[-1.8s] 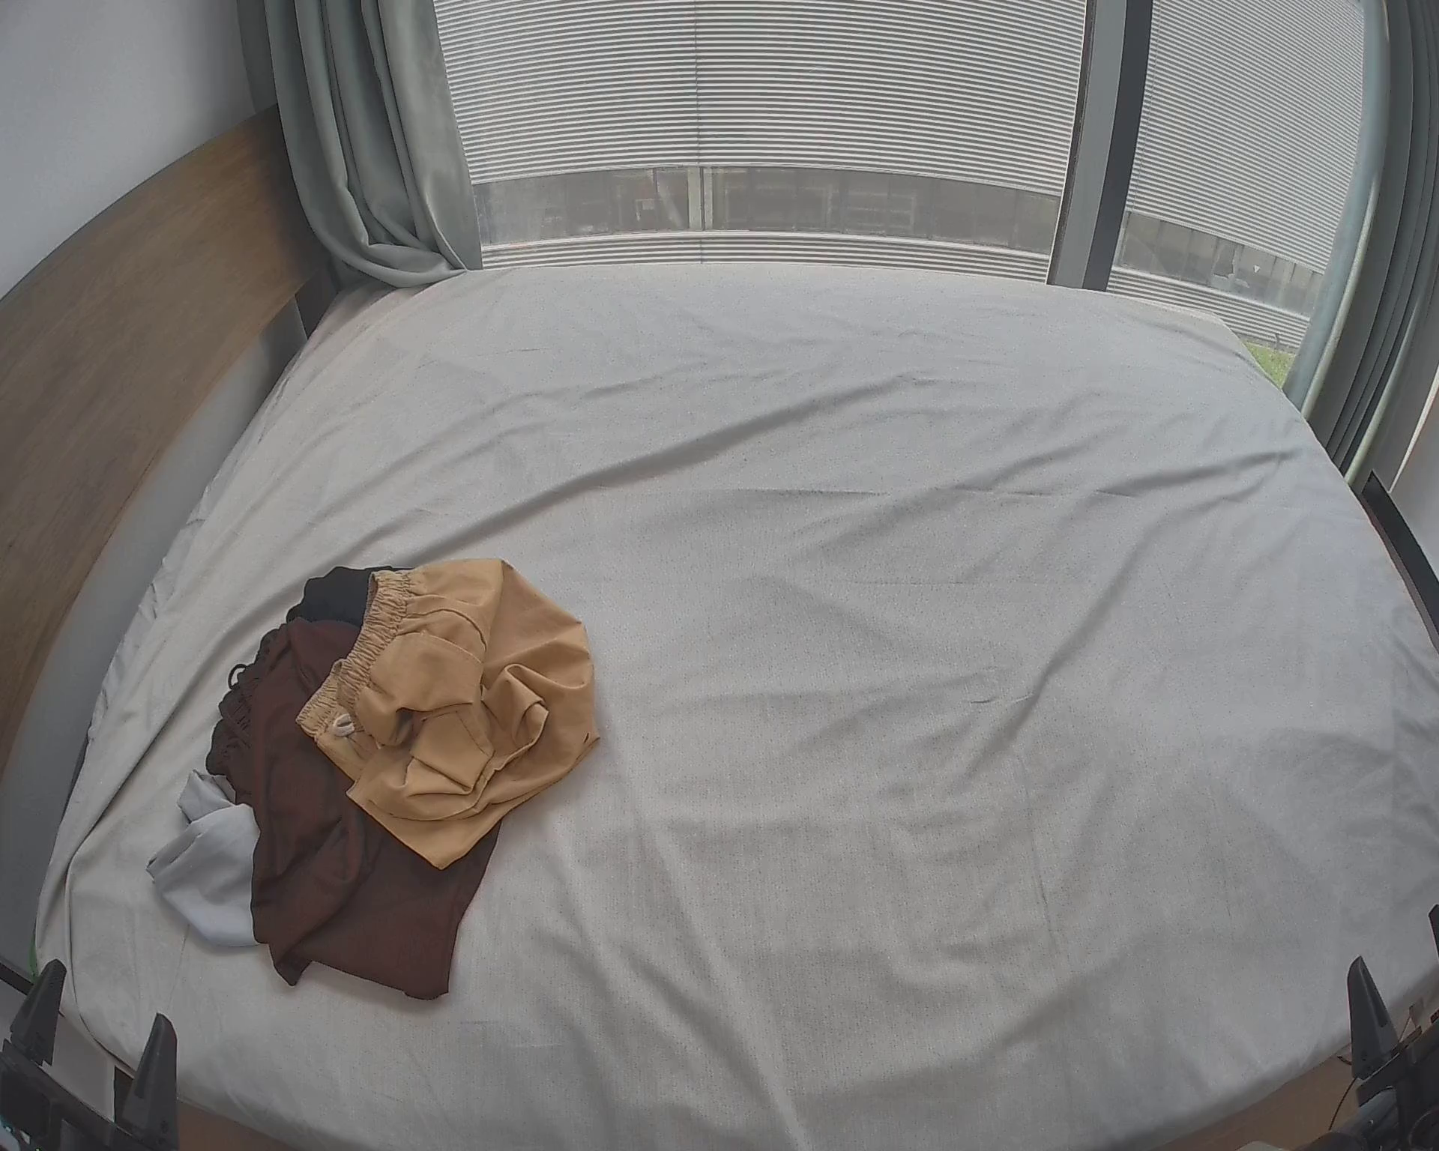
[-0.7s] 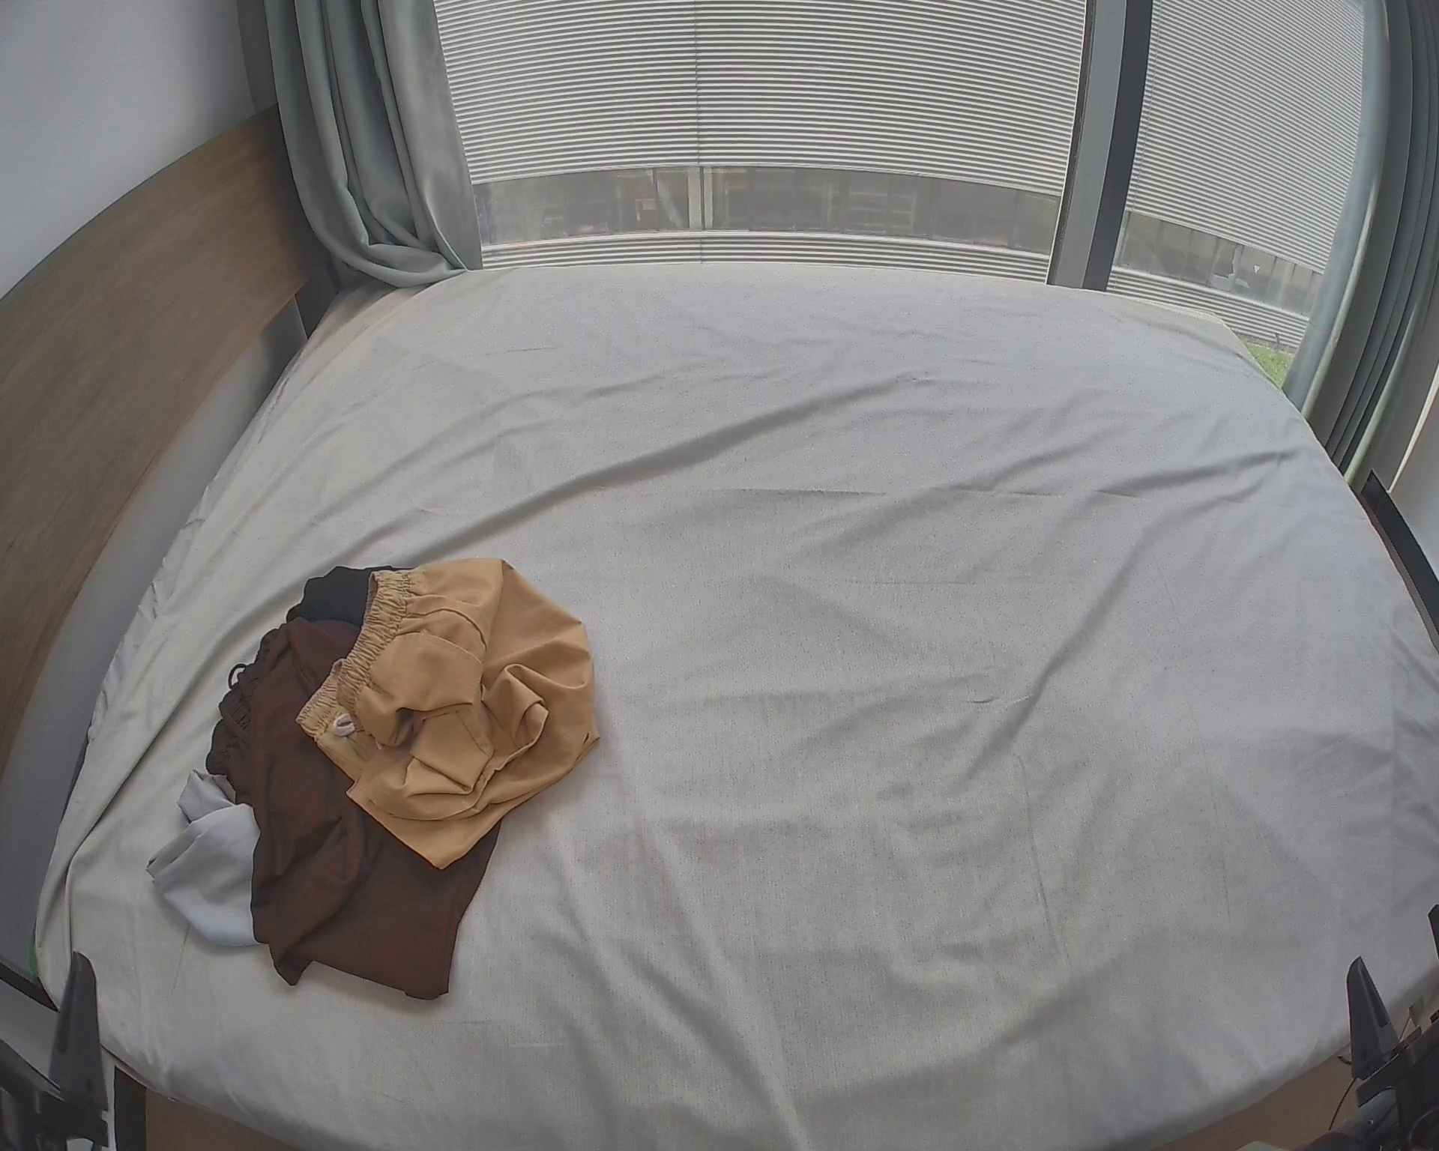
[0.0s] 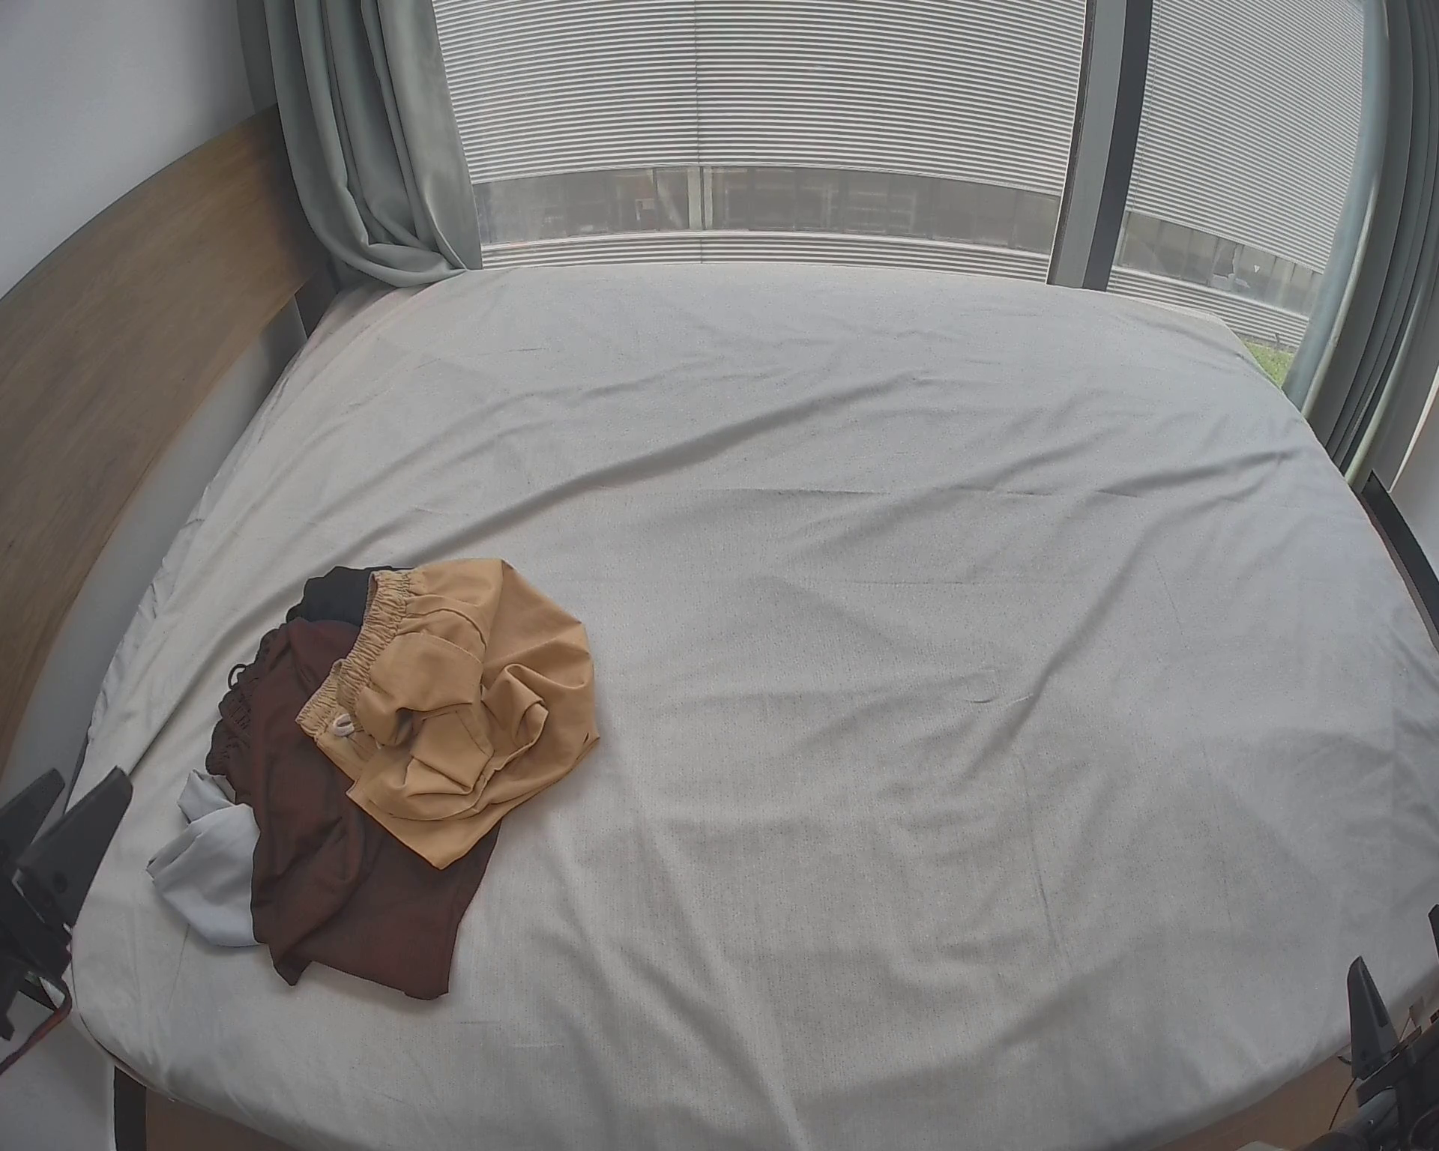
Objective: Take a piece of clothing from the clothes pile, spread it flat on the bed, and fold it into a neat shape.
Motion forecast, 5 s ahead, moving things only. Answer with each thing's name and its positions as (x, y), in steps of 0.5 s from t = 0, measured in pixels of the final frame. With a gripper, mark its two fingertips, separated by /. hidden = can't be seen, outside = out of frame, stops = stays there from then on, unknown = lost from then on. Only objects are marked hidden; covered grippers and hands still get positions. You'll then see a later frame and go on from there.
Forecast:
robot's left gripper: (57, 774)/(119, 777) (130, 711)/(207, 700) (199, 615)/(284, 588) (245, 622)/(322, 592) (259, 628)/(327, 596) (292, 626)/(358, 597) (307, 615)/(371, 585) (328, 611)/(391, 582) (364, 613)/(427, 588) (391, 634)/(453, 610) (399, 651)/(456, 630)

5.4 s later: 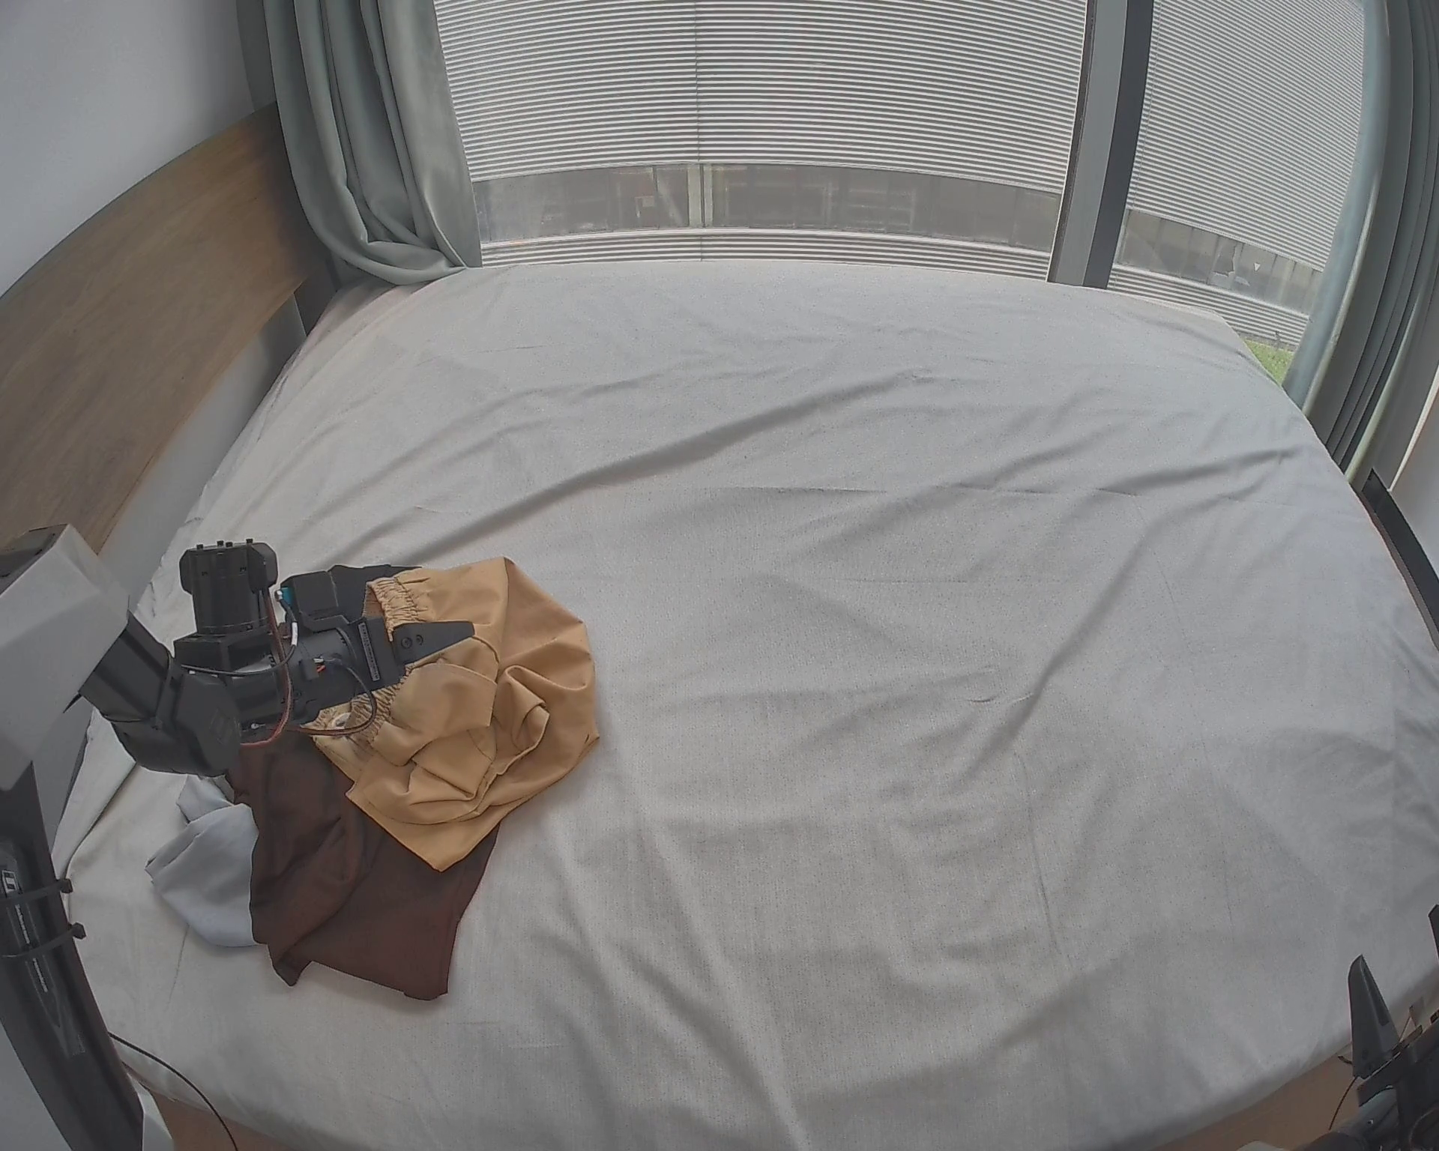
tan drawstring shorts: (459, 704) (460, 705) (461, 706) (459, 704) (459, 704) (460, 703) (462, 702) (463, 701) (471, 697) (482, 713) (496, 729)
robot's left gripper: (408, 647)/(467, 627) (421, 666)/(481, 652) (426, 665)/(466, 653) (408, 629)/(411, 627) (398, 662)/(450, 639) (414, 661)/(453, 647) (437, 652)/(440, 650) (404, 584)/(407, 582) (404, 550)/(405, 547) (442, 555)/(444, 552) (482, 524)/(483, 520)

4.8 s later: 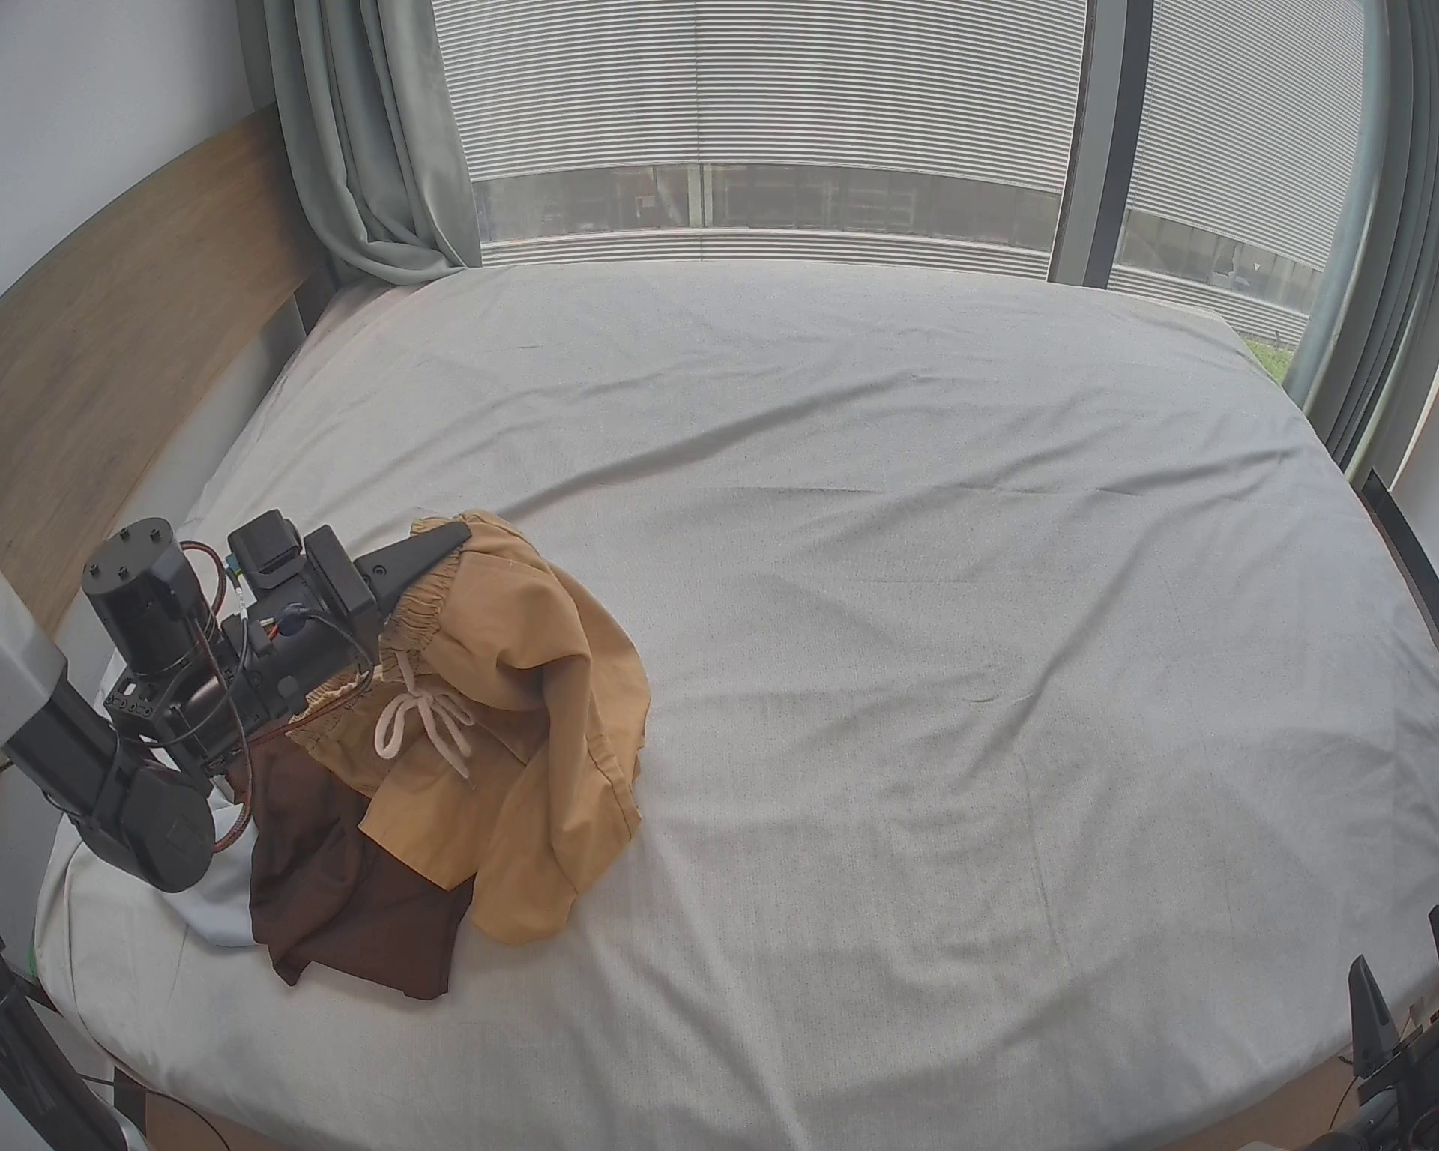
tan drawstring shorts: (490, 726) (505, 734) (527, 740) (590, 737) (692, 722) (782, 711) (878, 721) (898, 732) (779, 756) (713, 782) (719, 805)
robot's left gripper: (461, 533)/(462, 529) (513, 522)/(514, 517) (573, 528)/(575, 523) (616, 489)/(617, 484) (699, 390)/(700, 382) (860, 352)/(862, 342) (1023, 363)/(1027, 353) (965, 349)/(967, 338) (661, 460)/(662, 452) (533, 572)/(533, 568) (554, 677)/(557, 676)

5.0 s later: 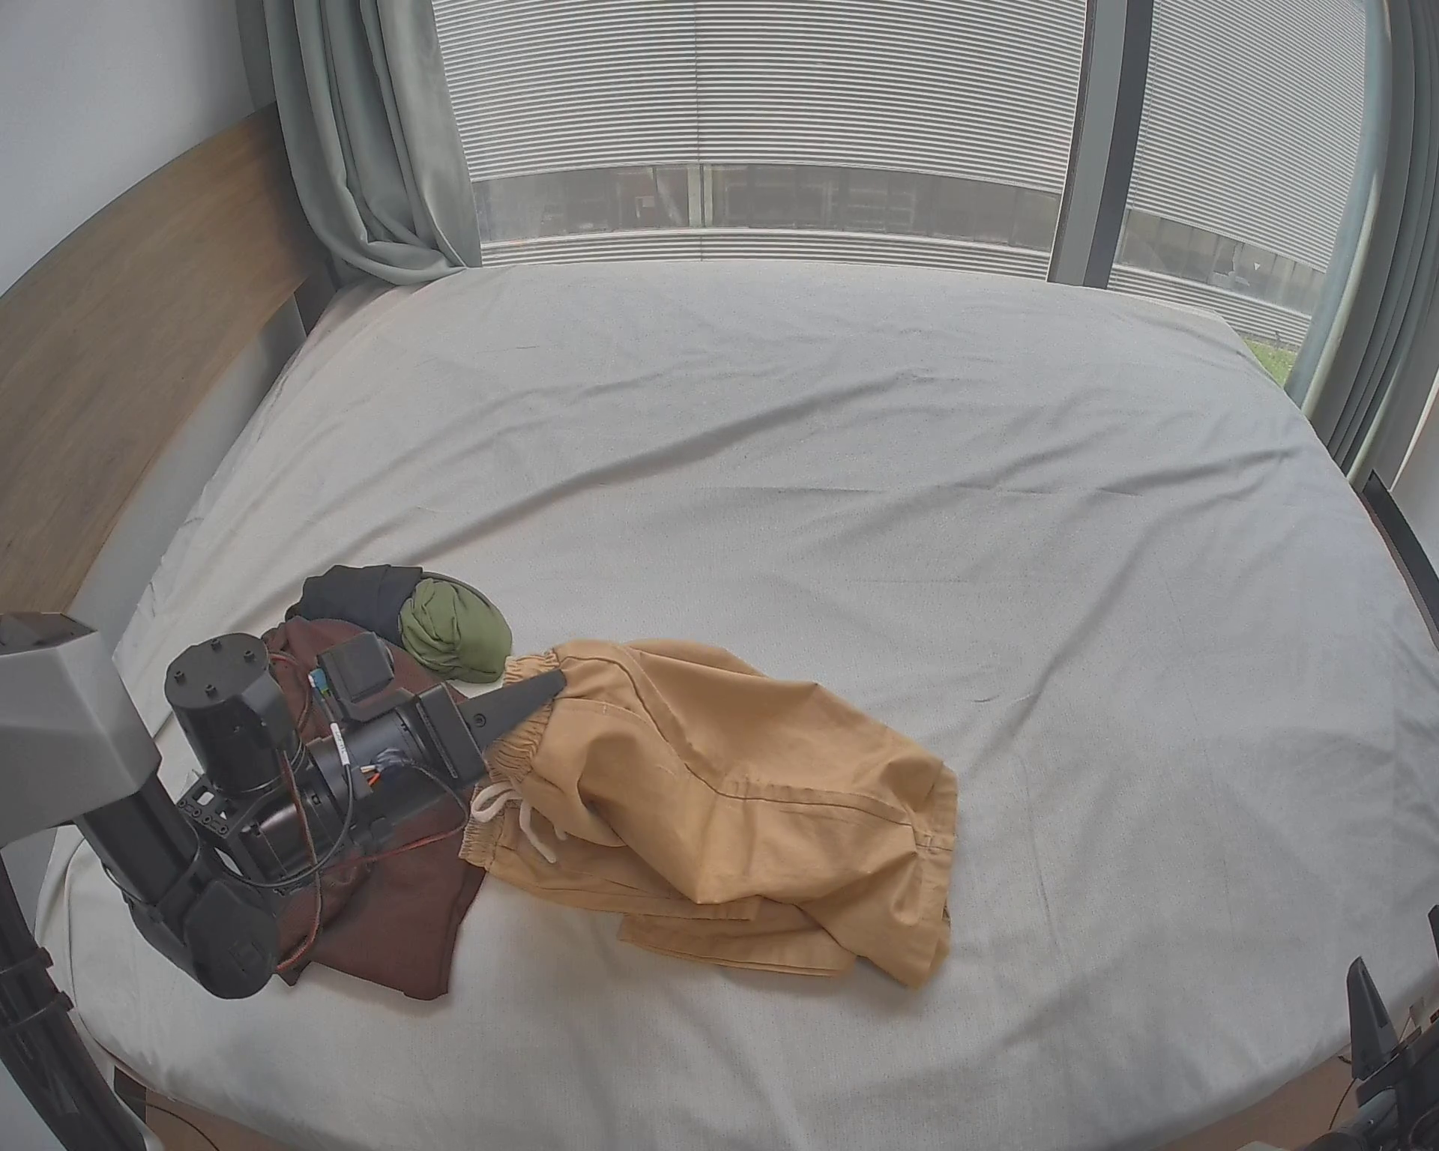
robot's left gripper: (554, 677)/(557, 676) (551, 690)/(554, 688) (548, 682)/(551, 681) (543, 678)/(546, 676) (543, 675)/(546, 674) (534, 673)/(538, 672) stops
robot's right gripper: (1362, 954)/(1436, 906) (1382, 937)/outside outside (1264, 624)/(1303, 618) (1075, 670)/(1137, 677) (1008, 715)/(1072, 734) (964, 751)/(1023, 778) (936, 793)/(991, 826) (921, 815)/(970, 857) (928, 830)/(943, 846) (939, 833)/(941, 835)

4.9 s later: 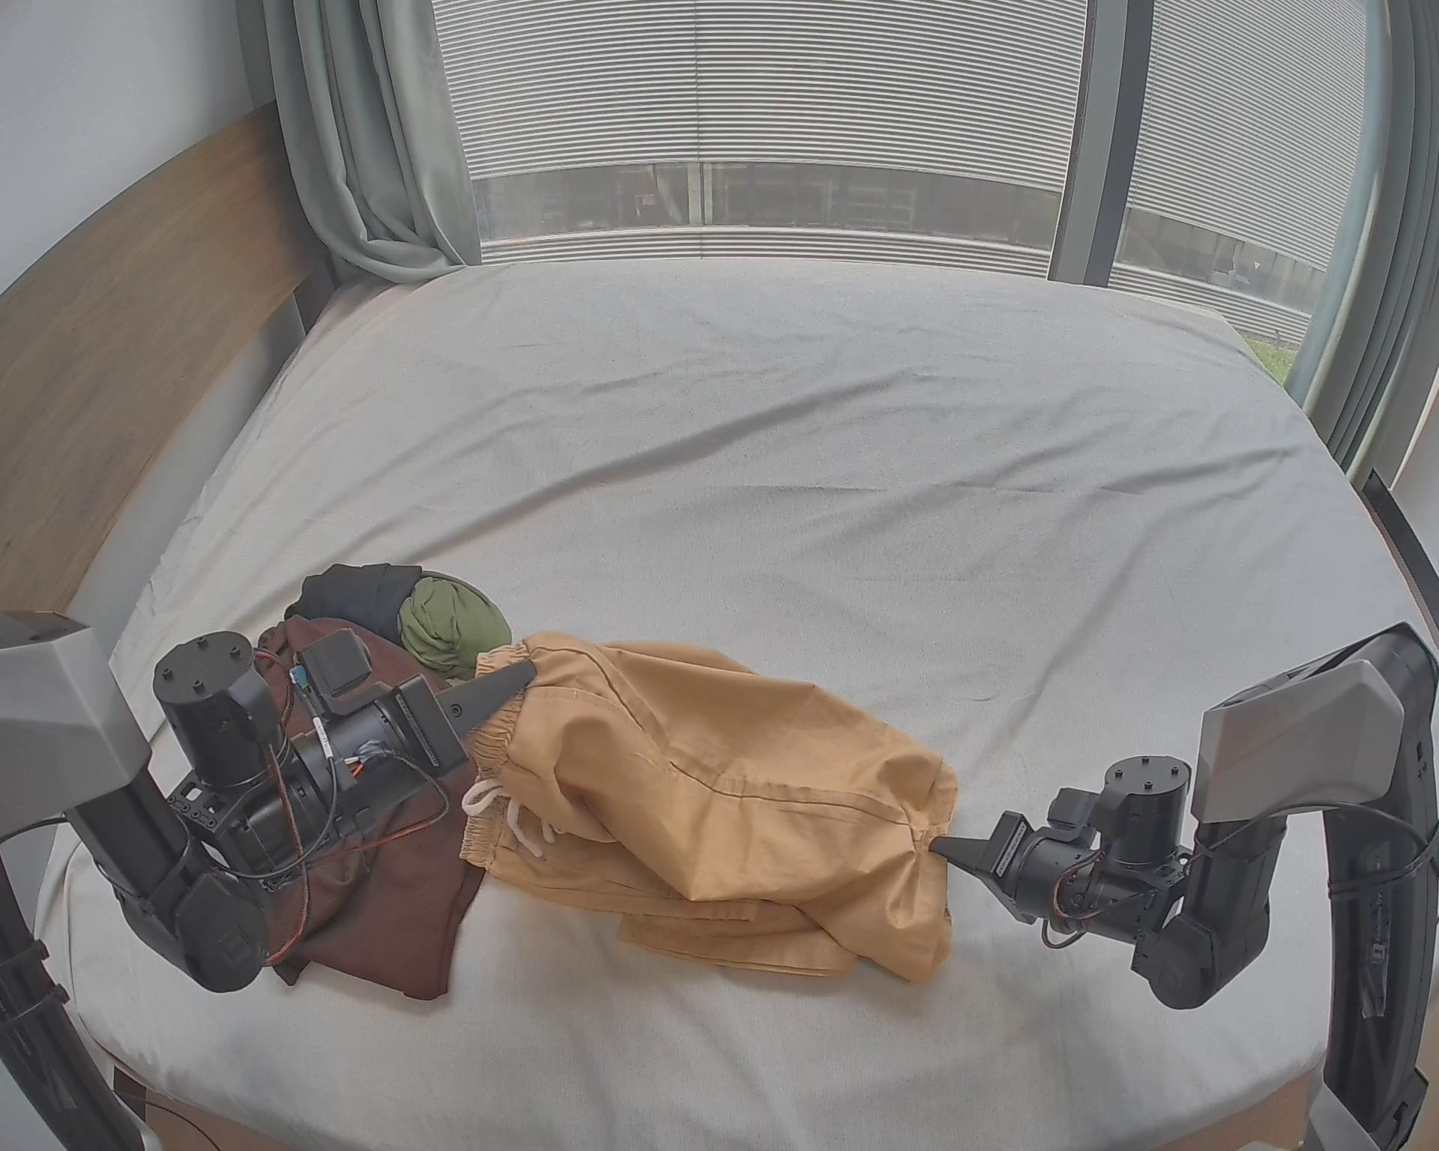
robot's left gripper: (525, 667)/(528, 666) (522, 672)/(525, 670) (514, 675)/(518, 674) (508, 673)/(511, 671) (507, 671)/(510, 669) (509, 674)/(512, 672) (510, 677)/(513, 675) (511, 678)/(514, 677) (512, 679)/(515, 677) (515, 663)/(518, 661) (512, 641)/(515, 640)
robot's right gripper: (936, 839)/(938, 840) (954, 810)/(955, 812) (953, 826)/(954, 828) (916, 826)/(951, 861) (890, 817)/(929, 854) (855, 815)/(895, 848) (868, 776)/(903, 809) (874, 757)/(907, 791) (885, 783)/(886, 785) (909, 744)/(911, 746) (941, 704)/(942, 705)

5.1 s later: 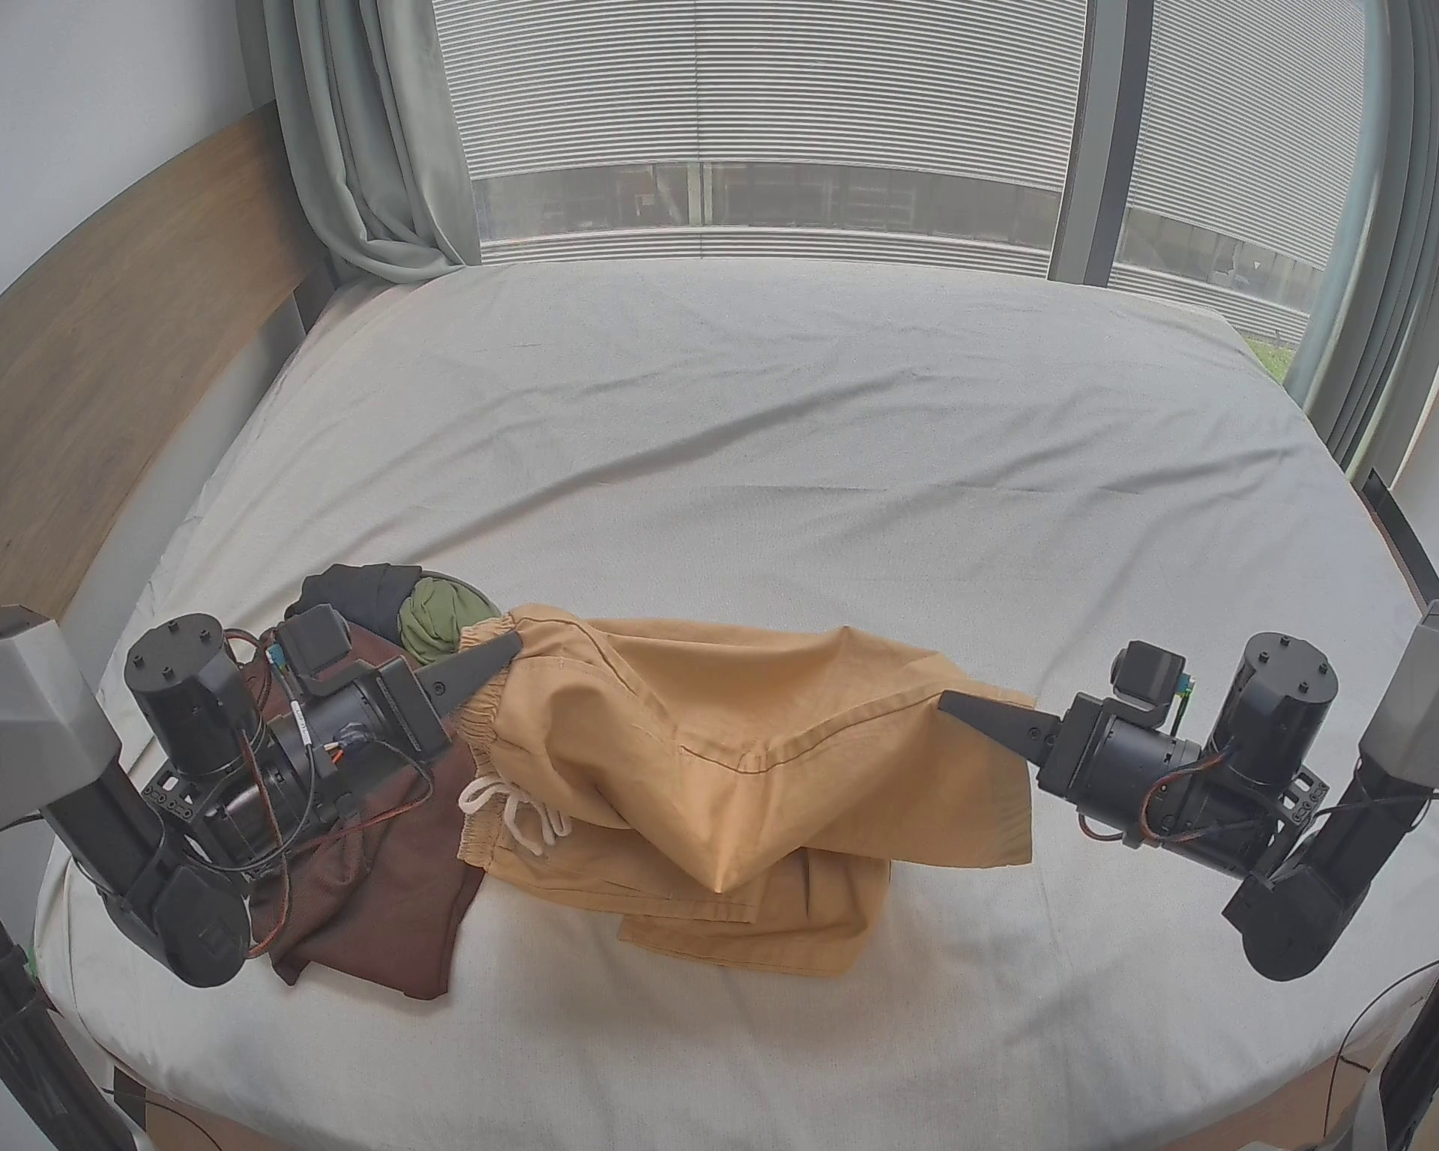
tan drawstring shorts: (724, 778) (730, 767) (735, 755) (740, 749) (744, 737) (746, 729) (747, 725) (742, 718) (733, 708) stops
robot's left gripper: (511, 639)/(514, 638) (496, 626)/(499, 626) (479, 617)/(483, 617) (463, 611)/(466, 611) (451, 619)/(454, 620) (442, 618)/(445, 618) (435, 609)/(439, 609) (424, 583)/(428, 583) (428, 543)/(432, 542) (448, 524)/(452, 523) (472, 517)/(475, 515)
robot's right gripper: (947, 694)/(949, 696) (979, 654)/(981, 655) (1019, 618)/(1020, 619) (1049, 601)/(1050, 603) (1081, 572)/(1082, 574) (1102, 553)/(1103, 555) (1109, 548)/(1111, 550) (1099, 545)/(1100, 547) (1066, 528)/(1067, 530) (1033, 524)/(1034, 526) (1023, 532)/(1025, 534)

